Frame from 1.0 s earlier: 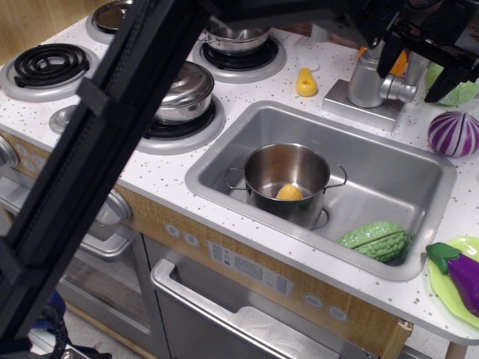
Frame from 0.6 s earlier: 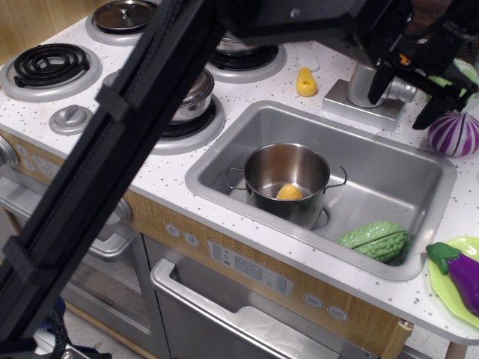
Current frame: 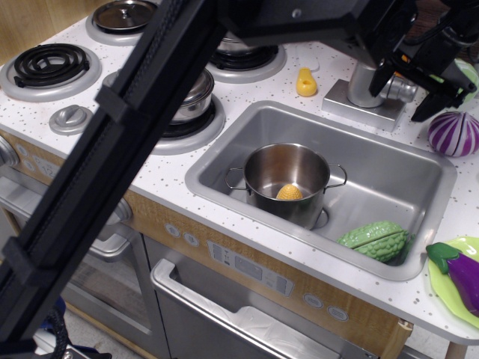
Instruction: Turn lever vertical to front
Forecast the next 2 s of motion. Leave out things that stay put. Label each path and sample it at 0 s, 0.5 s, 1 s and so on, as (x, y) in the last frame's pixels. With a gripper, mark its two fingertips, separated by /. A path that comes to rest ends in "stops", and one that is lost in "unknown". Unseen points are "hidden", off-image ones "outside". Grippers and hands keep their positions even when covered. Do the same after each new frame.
silver faucet lever: (411, 73) (411, 73) (411, 73) (411, 74) (408, 85)
black gripper: (373, 95)/(414, 120) (392, 53)/(433, 76) (392, 54)/(434, 76) (398, 64)/(427, 77) (390, 91)/(416, 102)

